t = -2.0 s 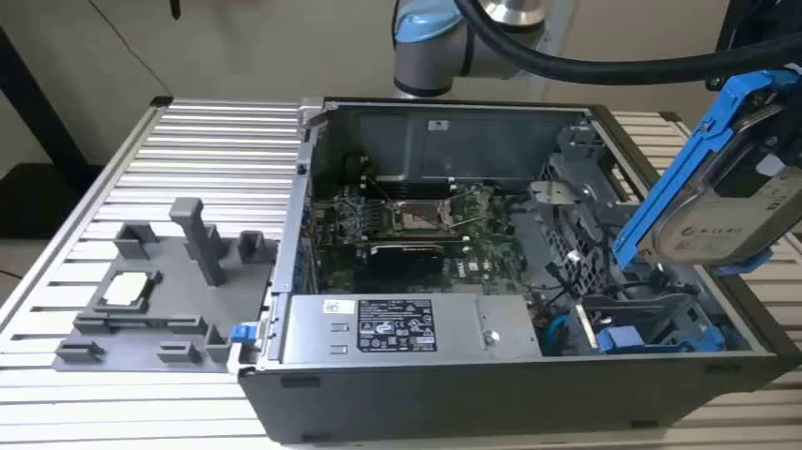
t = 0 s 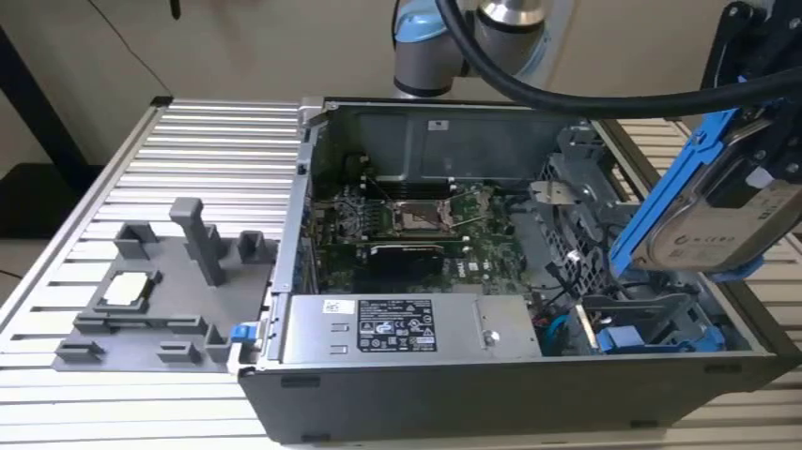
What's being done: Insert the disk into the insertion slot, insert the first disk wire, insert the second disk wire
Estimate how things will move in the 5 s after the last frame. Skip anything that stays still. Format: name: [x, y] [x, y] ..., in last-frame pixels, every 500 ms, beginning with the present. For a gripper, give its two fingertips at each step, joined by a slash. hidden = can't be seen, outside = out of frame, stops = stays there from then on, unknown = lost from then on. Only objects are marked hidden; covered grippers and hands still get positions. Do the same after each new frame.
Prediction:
hard disk in blue caddy: [722, 200] [715, 208] [710, 214] [706, 219] [701, 225] [697, 230] [694, 235] [690, 239] [687, 244] [683, 249] [678, 256]
gripper: [701, 180]/[721, 202] [696, 186]/[716, 208] [692, 192]/[712, 215] [687, 199]/[706, 221] [683, 204]/[702, 227] [680, 210]/[699, 233] [680, 215]/[697, 237] [677, 220]/[694, 243] [673, 226]/[690, 248] [668, 231]/[685, 253] [664, 237]/[680, 259]

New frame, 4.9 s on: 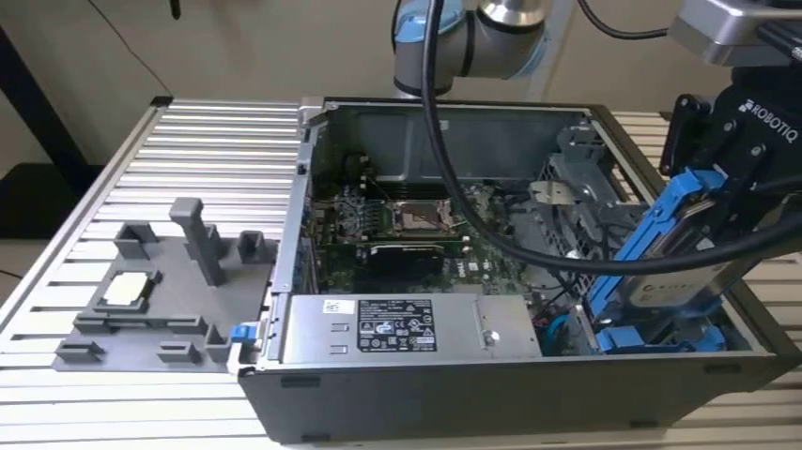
hard disk in blue caddy: [679, 255] [676, 259] [672, 265] [668, 270] [664, 276] [660, 281] [656, 287] [652, 292] [647, 301] [643, 309] [639, 317]
gripper: [665, 236]/[681, 258] [661, 241]/[677, 263] [659, 245]/[674, 267] [655, 251]/[670, 273] [650, 258]/[665, 280] [646, 264]/[660, 286] [641, 270]/[655, 292] [638, 275]/[651, 297] stops

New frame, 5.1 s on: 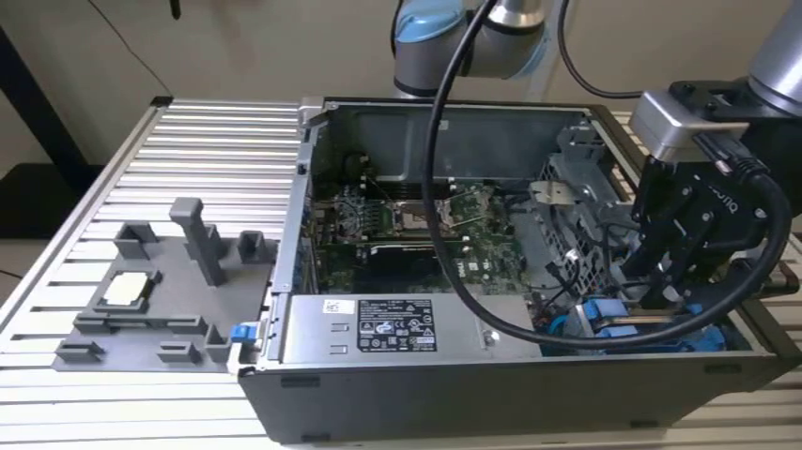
gripper: [635, 272]/[653, 301] [639, 266]/[658, 296] [648, 255]/[667, 285] [651, 248]/[672, 278] [667, 247]/[688, 276] [683, 244]/[706, 273] [687, 241]/[710, 270] [683, 238]/[707, 266] [681, 236]/[705, 263] [678, 234]/[702, 262] [675, 231]/[699, 258]

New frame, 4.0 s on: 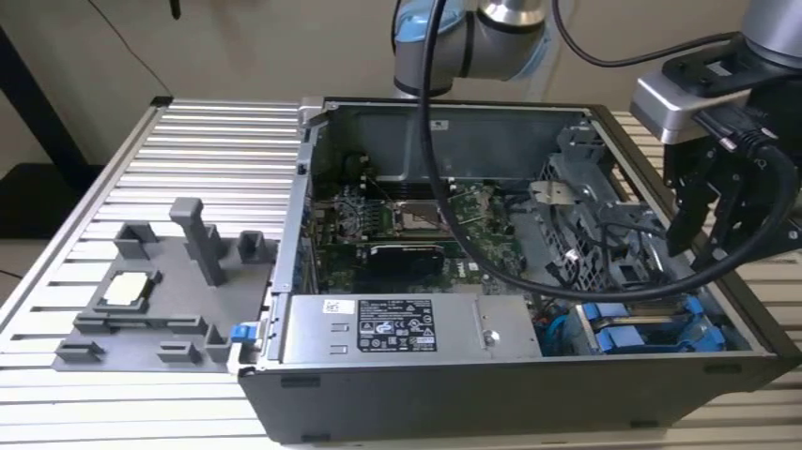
gripper: [681, 236]/[705, 263] [678, 234]/[702, 262] [675, 231]/[699, 258] [672, 230]/[696, 256] [671, 231]/[695, 256] [670, 232]/[695, 257] [671, 232]/[694, 257] [678, 241]/[686, 249] [678, 241]/[686, 249] [679, 242]/[686, 250] [685, 244]/[693, 252]

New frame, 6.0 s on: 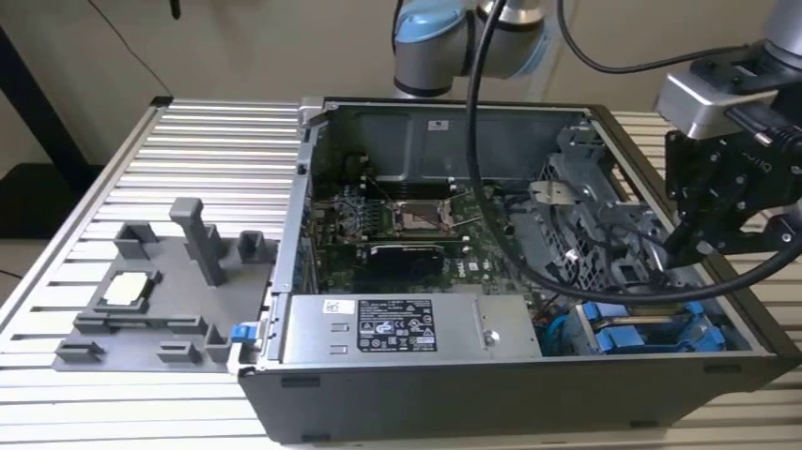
gripper: [678, 249]/[685, 257] [672, 251]/[679, 259] [669, 253]/[676, 260] [666, 253]/[672, 261] [665, 255]/[671, 263] [669, 257]/[674, 265] [670, 262]/[676, 271] [671, 271]/[677, 280] stops

